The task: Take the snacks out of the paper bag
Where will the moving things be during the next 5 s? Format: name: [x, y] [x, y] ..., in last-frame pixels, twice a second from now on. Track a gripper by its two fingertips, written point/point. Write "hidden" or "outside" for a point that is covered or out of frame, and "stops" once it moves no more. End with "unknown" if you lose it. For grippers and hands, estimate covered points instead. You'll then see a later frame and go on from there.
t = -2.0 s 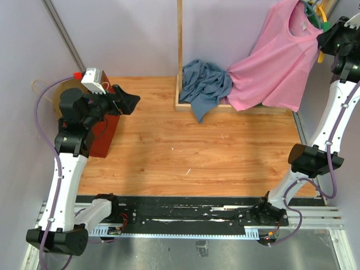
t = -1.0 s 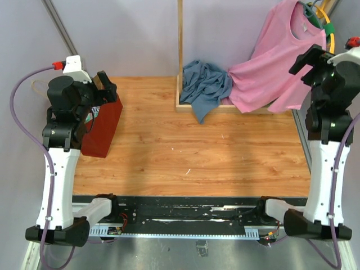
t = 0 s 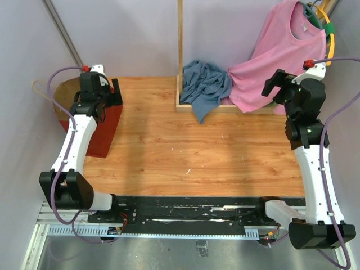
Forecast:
red paper bag: [90, 114] [90, 114] [90, 114] [90, 114] [90, 113] [94, 110] [105, 109] [120, 110] [133, 113] [138, 115] [148, 124]
teal snack packet: hidden [90, 115] hidden hidden hidden hidden [99, 112] [116, 113] [130, 118] [136, 121] [152, 131]
purple snack packet: hidden [94, 108] hidden hidden hidden hidden [109, 101] [129, 103] [142, 106] [145, 108] [154, 114]
robot's left gripper: [101, 100]/[119, 97] [96, 86]/[117, 83] [96, 96]/[117, 93] [105, 101]/[113, 100] [106, 96]/[106, 96] [117, 90]/[117, 90] [143, 100]/[144, 100] [160, 114]/[160, 114] [168, 124]/[171, 125] [170, 130]/[184, 136] [182, 142]/[198, 148]
robot's right gripper: [267, 81]/[291, 87] [264, 81]/[287, 86] [259, 81]/[282, 86] [257, 82]/[279, 87] [256, 82]/[279, 87] [255, 85]/[278, 89] [254, 86]/[276, 90] [252, 88]/[275, 92] [251, 90]/[273, 94] [248, 92]/[270, 95] [248, 92]/[270, 95]

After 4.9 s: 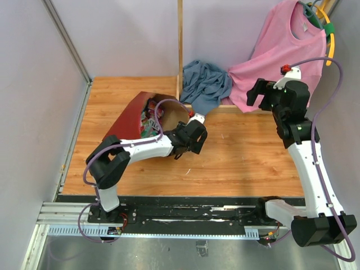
red paper bag: [147, 123] [151, 131] [152, 131] [152, 131] [152, 131] [152, 131] [153, 128] [150, 126] [147, 125] stops
teal snack packet: [150, 128] [167, 152] [171, 154] [171, 154] [172, 154] [172, 153] [173, 152] [167, 150] [162, 148] stops
robot's left gripper: [182, 139]/[197, 146] [183, 145]/[198, 151] [212, 135]/[230, 147] [182, 139]/[200, 154] [138, 117]/[158, 116] [134, 127]/[151, 122] [138, 122]/[155, 118] [135, 105]/[151, 100] [135, 87]/[152, 85] [162, 104]/[178, 113] [176, 123]/[189, 135]
robot's right gripper: [248, 92]/[270, 95] [247, 94]/[269, 96] [249, 96]/[270, 100] [240, 98]/[260, 102] [193, 120]/[208, 120] [178, 142]/[186, 144] [166, 136]/[169, 138] [155, 128]/[155, 128] [150, 124]/[154, 130] [173, 136]/[178, 144] [187, 134]/[192, 141]

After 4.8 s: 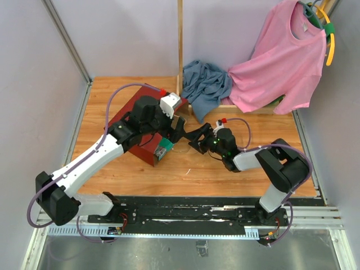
teal snack packet: [163, 147] [163, 147] [163, 147] [162, 147] [162, 147] [162, 147] [162, 147] [162, 146] [188, 147] [229, 139] [261, 137]
robot's left gripper: [172, 121]/[186, 133] [177, 123]/[187, 130] [165, 112]/[165, 112] [159, 109]/[159, 109] [161, 109]/[161, 109] [166, 107]/[166, 107] [162, 106]/[162, 106] [152, 114]/[152, 114] [151, 115]/[151, 115] [154, 114]/[154, 114] [157, 118]/[157, 118]
robot's right gripper: [183, 135]/[188, 142] [190, 136]/[195, 143] [185, 134]/[192, 140] [167, 148]/[175, 152] [165, 151]/[173, 154] [163, 152]/[171, 155] [163, 149]/[167, 151] [165, 150]/[165, 150] [189, 150]/[189, 150] [237, 133]/[237, 134] [265, 133]/[265, 133]

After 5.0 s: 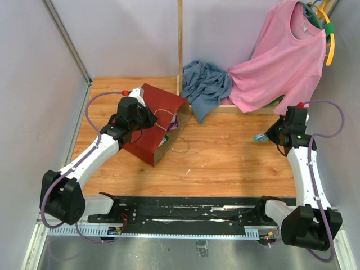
teal snack packet: [263, 137] [276, 129] [275, 128] [273, 120] [263, 120] [225, 127] [247, 124] [240, 125] [240, 127] [256, 128] [261, 128]
robot's right gripper: [266, 133]/[267, 133] [280, 128]/[280, 129] [278, 127]/[278, 127] [278, 116]/[278, 117] [267, 114]/[267, 114] [234, 117]/[235, 117] [262, 110]/[263, 110] [235, 125]/[235, 125] [228, 126]/[228, 126] [249, 131]/[250, 131] [247, 127]/[261, 124]

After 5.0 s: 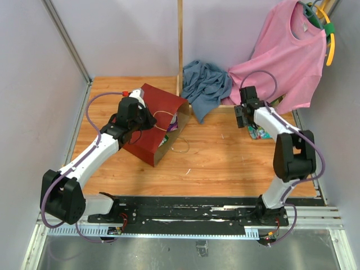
green and white snack packet: [160, 139] [160, 139] [160, 139] [160, 139] hidden hidden [152, 140] stops
robot's left gripper: [156, 120]/[156, 120] [155, 120]/[155, 120] [150, 117]/[150, 117] [149, 118]/[149, 118] [149, 118]/[149, 118] [148, 117]/[148, 117] [144, 117]/[144, 117] [137, 116]/[137, 116] [140, 113]/[140, 113] [144, 108]/[144, 108] [145, 112]/[145, 112]
robot's right gripper: [245, 125]/[261, 122] [215, 124]/[231, 124] [169, 138]/[177, 139] [155, 142]/[162, 142] [150, 139]/[156, 139] [148, 140]/[149, 140] [144, 137]/[144, 137] [135, 141]/[140, 141] [150, 151]/[161, 149] [165, 151]/[179, 147] [168, 139]/[178, 139]

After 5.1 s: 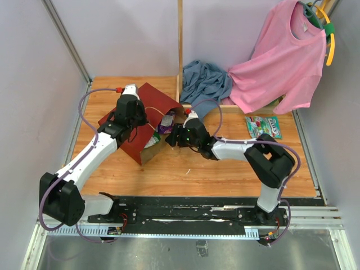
purple snack packet: [165, 122] [165, 123] [165, 124] [172, 130] [194, 139] [226, 141] [234, 137] [237, 132] stops
robot's right gripper: [166, 139]/[175, 139] [166, 129]/[174, 129] [169, 129]/[169, 129] [172, 122]/[172, 122] [208, 134]/[209, 134] [235, 132]/[235, 133] [242, 124]/[242, 124] [234, 107]/[248, 118] [203, 124]/[220, 125] [178, 144]/[193, 137] [154, 156]/[167, 146]

